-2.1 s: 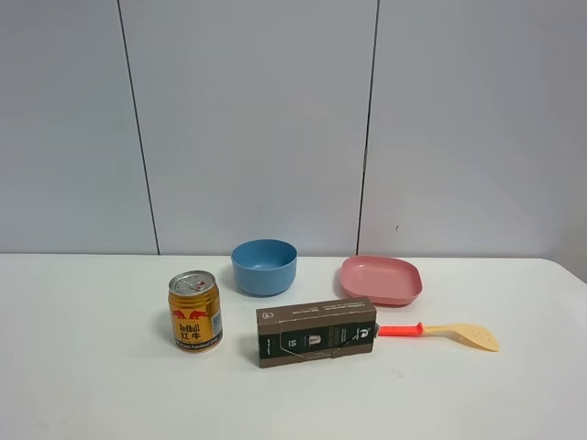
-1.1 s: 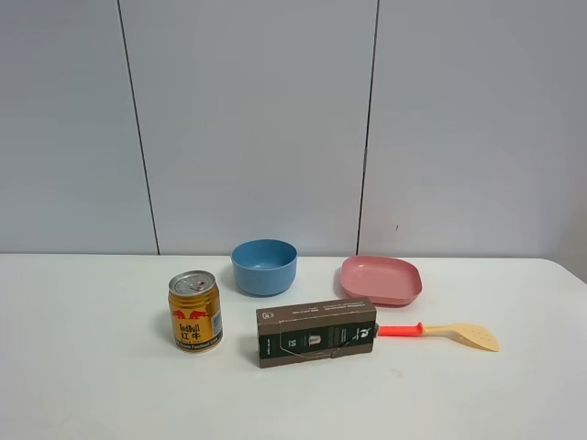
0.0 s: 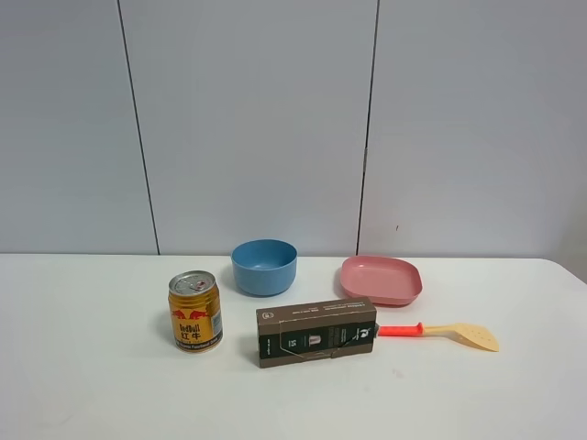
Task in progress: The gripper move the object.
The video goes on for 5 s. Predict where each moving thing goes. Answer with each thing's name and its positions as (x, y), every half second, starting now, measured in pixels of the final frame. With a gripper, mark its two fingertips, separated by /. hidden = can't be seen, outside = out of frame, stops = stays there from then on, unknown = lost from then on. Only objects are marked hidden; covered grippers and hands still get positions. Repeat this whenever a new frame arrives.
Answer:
brown coffee capsule box: (316, 332) (316, 332) (316, 332) (316, 332) (316, 332) (316, 332) (316, 332) (316, 332) (316, 332) (315, 331) (315, 295)
black robot gripper: outside outside outside (63, 149)/(62, 146) (204, 177)/(202, 174) (301, 226)/(299, 222) (338, 302)/(334, 296) (337, 330)/(324, 304) (338, 353)/(320, 315) (319, 361)/(304, 323) (318, 316)/(305, 298)

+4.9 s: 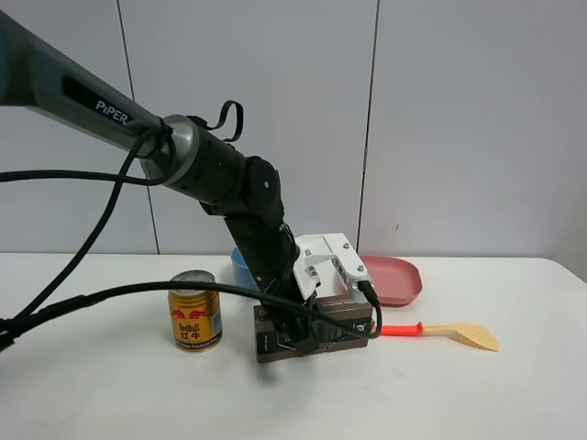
brown coffee capsule box: (313, 328) (319, 193) (211, 143) (153, 170) (155, 226) (165, 249) (170, 260) (179, 253) (185, 267) (187, 266) (187, 271)
black robot gripper: (310, 349)/(302, 328) (337, 214)/(312, 204) (233, 157)/(200, 152) (171, 184)/(140, 180) (166, 242)/(143, 235) (175, 266)/(155, 256) (181, 275)/(161, 266) (191, 269)/(169, 262) (197, 280)/(175, 273) (201, 279)/(175, 271) (215, 274)/(165, 262)

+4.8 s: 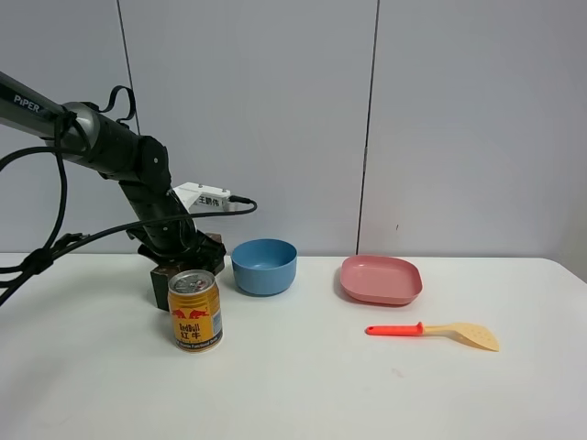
black robot gripper: (213, 280)/(165, 269) (219, 261)/(164, 247) (214, 126)/(147, 121) outside outside outside outside outside outside outside outside

